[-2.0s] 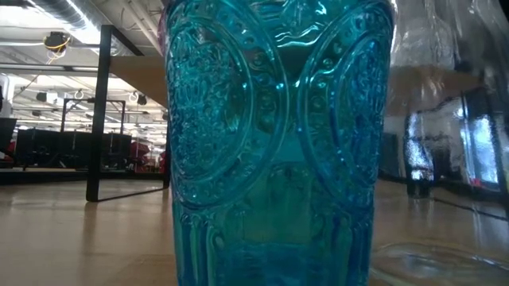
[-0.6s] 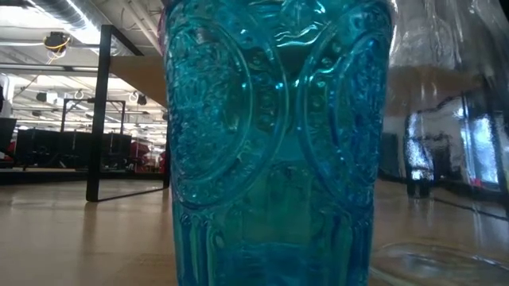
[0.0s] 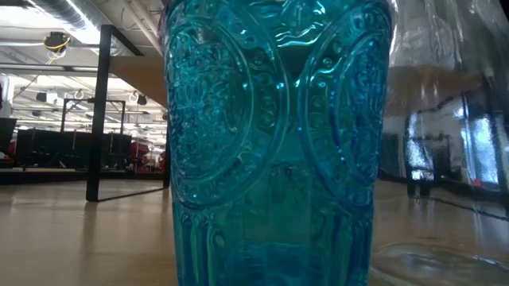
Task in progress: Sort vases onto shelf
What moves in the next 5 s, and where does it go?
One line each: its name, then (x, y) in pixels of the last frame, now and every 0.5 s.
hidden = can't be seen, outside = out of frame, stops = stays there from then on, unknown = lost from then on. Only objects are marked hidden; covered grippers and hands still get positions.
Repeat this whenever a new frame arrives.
round pink glass vase: (185, 14) (185, 14) (185, 14) (185, 14) (185, 14) (185, 14) (185, 14) (185, 14) (185, 14) (160, 14) (139, 15)

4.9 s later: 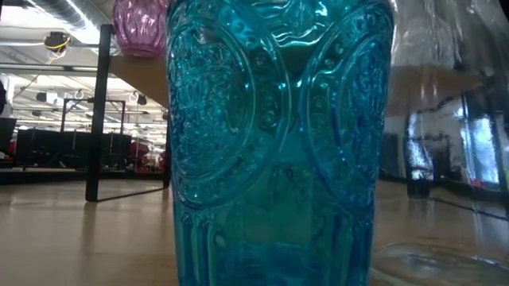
round pink glass vase: (141, 14) (115, 72) (105, 162) (138, 172) stops

